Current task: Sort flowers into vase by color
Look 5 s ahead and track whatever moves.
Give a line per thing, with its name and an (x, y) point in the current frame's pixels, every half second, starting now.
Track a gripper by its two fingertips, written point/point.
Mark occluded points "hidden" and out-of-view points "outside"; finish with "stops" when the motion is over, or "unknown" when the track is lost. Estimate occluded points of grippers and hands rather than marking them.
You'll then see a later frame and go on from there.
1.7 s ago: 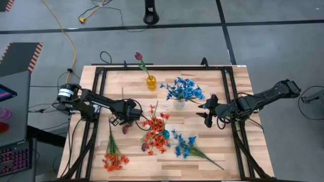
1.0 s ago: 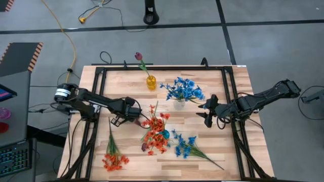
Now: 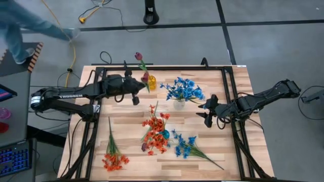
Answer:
purple tulip: (146, 82) (143, 73) (141, 64) (141, 64) (145, 68) (145, 74) stops
robot's left gripper: (147, 84)/(147, 84) (147, 71)/(147, 72) (143, 66)/(143, 66) (143, 67)/(143, 67) (147, 71)/(147, 71) (148, 71)/(150, 74) (142, 73)/(146, 79) (131, 78)/(134, 85) (131, 93)/(133, 100) (132, 98)/(133, 105) (133, 98)/(135, 105)
robot's right gripper: (196, 113)/(198, 107) (196, 113)/(198, 107) (196, 113)/(198, 107) (196, 113)/(198, 107) (196, 113)/(198, 107) (196, 113)/(198, 107) (196, 113)/(198, 107) (196, 117)/(198, 111) (197, 134)/(198, 128) (196, 156)/(198, 149) (198, 161)/(201, 153)

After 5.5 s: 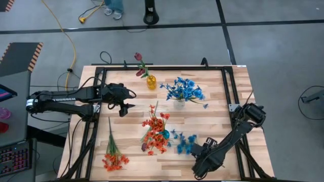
blue flower bunch: (191, 148) (191, 148) (191, 148) (192, 149) (192, 143) (193, 136) (192, 129) (186, 124) (181, 119) (175, 114) (168, 108)
robot's right gripper: (201, 157)/(205, 149) (202, 156)/(205, 149) (201, 154)/(204, 147) (201, 152)/(202, 148) (203, 151)/(203, 150) (201, 142)/(201, 141) (194, 125)/(194, 124) (192, 111)/(193, 111) (190, 105)/(191, 104) (180, 108)/(181, 108) (179, 103)/(180, 102)

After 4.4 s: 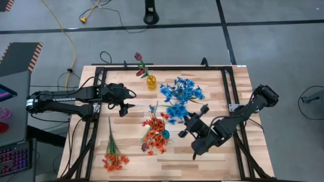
blue flower bunch: (177, 115) (170, 109) (163, 103) (171, 102) (164, 106) (173, 103) (178, 102) (180, 101) (176, 99) (174, 97) (177, 95)
robot's right gripper: (181, 109)/(182, 108) (180, 105)/(181, 104) (168, 98)/(169, 97) (178, 99)/(178, 99) (167, 104)/(167, 103) (170, 103)/(170, 102) (180, 101)/(180, 100) (180, 98)/(180, 97) (178, 97)/(178, 96) (175, 98)/(175, 97) (177, 96)/(177, 95)

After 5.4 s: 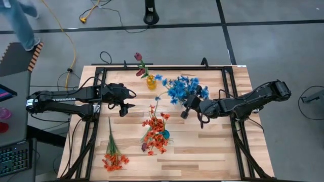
blue flower bunch: (178, 93) (180, 91) (180, 91) (181, 91) (183, 91) (180, 99) (178, 102) (177, 98) (177, 95) stops
robot's right gripper: (177, 95)/(178, 95) (180, 92)/(181, 91) (181, 94)/(182, 93) (182, 97)/(183, 96) (182, 98)/(183, 97) (180, 102)/(184, 97) (179, 106)/(182, 100) (180, 102)/(184, 96) stops

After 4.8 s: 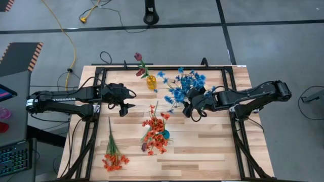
robot's left gripper: (133, 98)/(135, 105) (133, 98)/(135, 105) (133, 98)/(135, 105) (138, 95)/(139, 102) (140, 94)/(141, 101) (140, 94)/(141, 101) (140, 94)/(141, 101) (141, 99)/(141, 107) (141, 100)/(141, 108) (141, 100)/(141, 108) (147, 104)/(146, 112)

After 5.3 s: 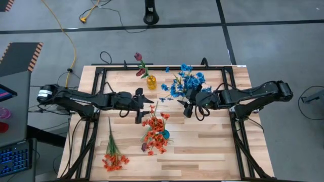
robot's left gripper: (154, 103)/(154, 111) (162, 100)/(163, 107) (168, 101)/(168, 109) (167, 93)/(170, 101) (168, 94)/(171, 102) (169, 91)/(174, 103) (180, 91)/(184, 103) (185, 90)/(190, 101) (185, 88)/(190, 100) (186, 91)/(189, 97) (186, 91)/(188, 96)

